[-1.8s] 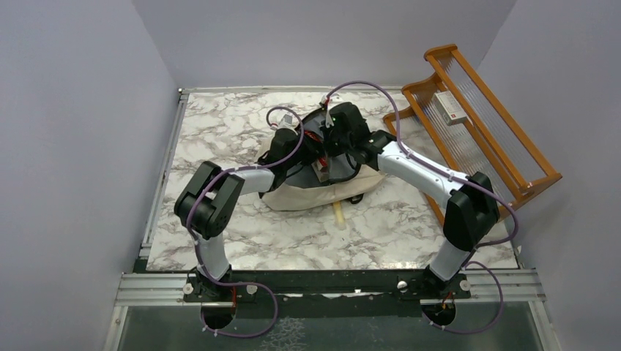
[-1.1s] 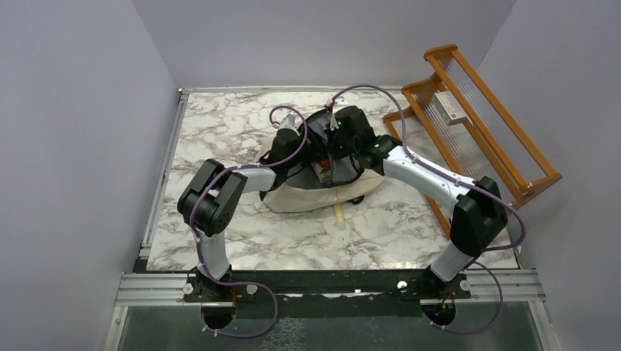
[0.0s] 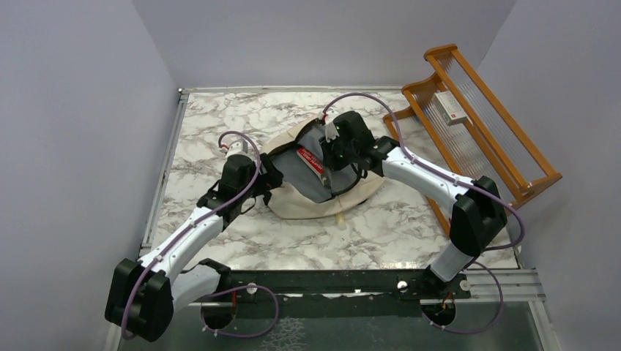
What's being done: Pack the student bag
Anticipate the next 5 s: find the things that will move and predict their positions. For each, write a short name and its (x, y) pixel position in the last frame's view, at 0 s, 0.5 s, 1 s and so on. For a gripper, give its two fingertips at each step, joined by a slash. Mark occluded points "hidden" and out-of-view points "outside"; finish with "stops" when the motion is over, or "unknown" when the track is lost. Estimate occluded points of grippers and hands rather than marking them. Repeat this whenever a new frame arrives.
robot's left gripper: (258, 182)/(282, 174) (252, 177)/(274, 171) (262, 170)/(269, 169) (262, 171)/(270, 169) (270, 170)/(270, 170) (274, 150)/(274, 150) (274, 153)/(274, 153) (275, 155)/(275, 155) (274, 156)/(274, 156) (271, 160)/(271, 160) (262, 173)/(262, 173)
robot's right gripper: (324, 163)/(327, 161) (323, 169)/(332, 162) (337, 161)/(349, 156) (345, 155)/(357, 151) (345, 154)/(359, 151) (344, 147)/(358, 145) (342, 153)/(348, 153) (342, 150)/(342, 150) (322, 155)/(322, 155) (291, 181)/(293, 179) (318, 172)/(330, 167)

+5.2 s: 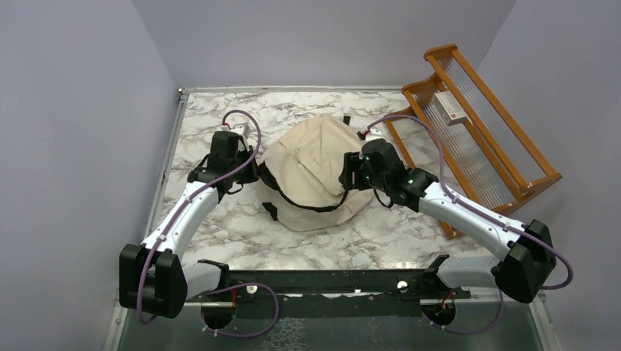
robot's left gripper: (258, 172)/(261, 172) (257, 155)/(267, 155) (323, 176)/(335, 183) (339, 192)/(350, 198) (341, 191)/(352, 197) (343, 198)/(353, 204) (340, 198)/(351, 203) (343, 199)/(344, 200) (340, 194)/(340, 194) (337, 197)/(337, 197) (321, 197)/(321, 197)
robot's right gripper: (342, 177)/(358, 174) (369, 185)/(384, 188) (367, 195)/(382, 204) (360, 194)/(369, 204) (361, 194)/(367, 201) (360, 195)/(366, 201) (360, 195)/(366, 201) (360, 196)/(366, 201) (357, 194)/(367, 203) (354, 194)/(356, 197) (360, 190)/(360, 190)

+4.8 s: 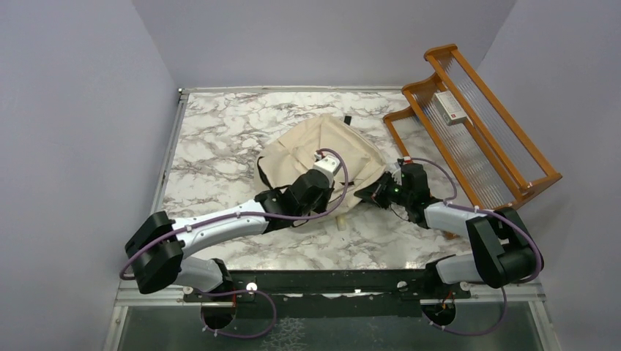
robot's left gripper: (330, 196)/(330, 196) (305, 195)/(305, 195) (284, 185)/(284, 185) (284, 179)/(301, 181) (294, 195)/(317, 198) (300, 189)/(324, 193) (312, 189)/(328, 192) (318, 193)/(320, 193) (316, 188)/(316, 188) (311, 183)/(311, 183) (312, 183)/(312, 183)
robot's right gripper: (357, 192)/(357, 192) (363, 187)/(363, 187) (368, 185)/(372, 187) (377, 182)/(388, 186) (372, 183)/(383, 187) (371, 184)/(380, 187) (370, 184)/(380, 187) (370, 185)/(380, 187) (356, 185)/(364, 180) (328, 203)/(332, 187) (315, 203)/(316, 191)

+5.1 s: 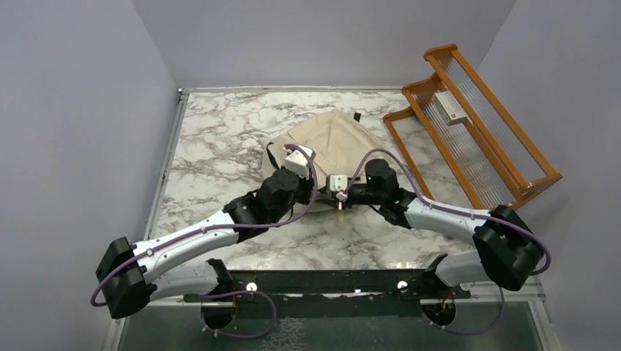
beige backpack: (330, 162) (333, 161) (331, 164) (329, 168) (327, 171) (328, 172) (331, 173) (331, 178) (332, 183) (332, 187) (333, 190)
robot's left gripper: (315, 179)/(315, 179) (304, 169)/(304, 169) (276, 157)/(276, 157) (263, 154)/(263, 154) (275, 154)/(275, 154) (275, 154)/(275, 154) (277, 156)/(277, 156) (277, 159)/(277, 159) (279, 153)/(279, 153) (283, 159)/(283, 159) (281, 145)/(281, 145)
robot's right gripper: (315, 200)/(315, 193) (318, 190)/(318, 190) (324, 197)/(324, 197) (331, 203)/(331, 199) (313, 188)/(317, 175) (280, 185)/(288, 175) (277, 183)/(279, 181) (291, 197)/(291, 197) (300, 208)/(300, 208) (309, 215)/(309, 215) (300, 207)/(302, 196)

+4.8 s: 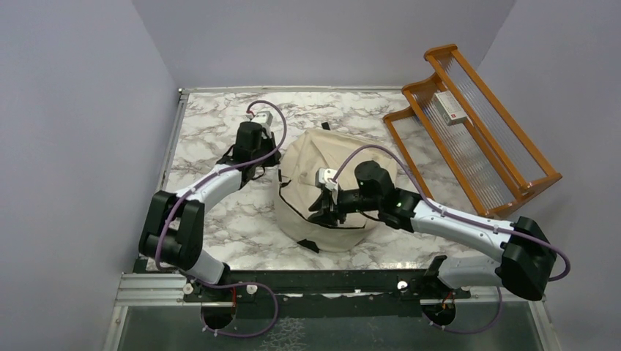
robot's left gripper: (281, 154)/(281, 154) (275, 154)/(280, 154) (272, 170)/(284, 169) (277, 171)/(285, 170) (282, 172)/(283, 172) (283, 170)/(283, 170) (283, 167)/(283, 167) (282, 167)/(282, 167) (280, 166)/(280, 166) (285, 154)/(285, 154) (290, 126)/(290, 126)
robot's right gripper: (308, 218)/(308, 210) (292, 195)/(297, 185) (299, 200)/(306, 191) (299, 200)/(306, 191) (299, 200)/(306, 191) (295, 201)/(304, 191) (285, 211)/(294, 201) (288, 209)/(288, 209) (289, 206)/(289, 206) (286, 204)/(286, 204) (278, 204)/(278, 204)

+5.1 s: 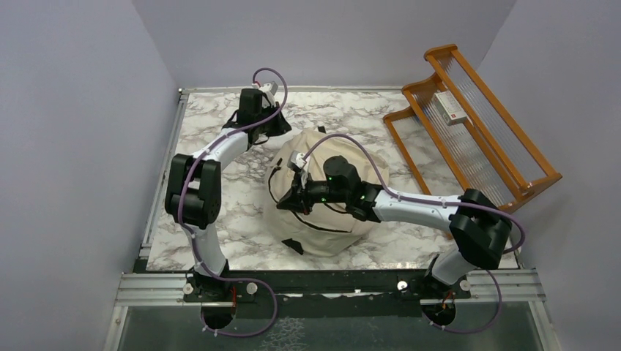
beige backpack: (323, 193) (321, 196) (321, 196) (321, 196) (321, 196) (321, 196) (322, 190) (327, 167) (332, 145) (329, 144) (321, 150)
robot's left gripper: (291, 127)/(291, 127) (264, 115)/(276, 113) (256, 186)/(274, 178) (264, 211)/(284, 201) (273, 213)/(288, 208) (274, 213)/(289, 207) (284, 201)/(284, 201) (306, 136)/(306, 136) (292, 115)/(292, 115) (286, 120)/(286, 120) (265, 138)/(272, 138)
robot's right gripper: (277, 205)/(277, 205) (268, 190)/(272, 181) (310, 172)/(322, 162) (316, 193)/(323, 177) (312, 195)/(317, 179) (313, 200)/(319, 185) (318, 183)/(318, 183) (334, 135)/(334, 135) (338, 117)/(338, 117) (331, 124)/(331, 124) (327, 142)/(333, 138)

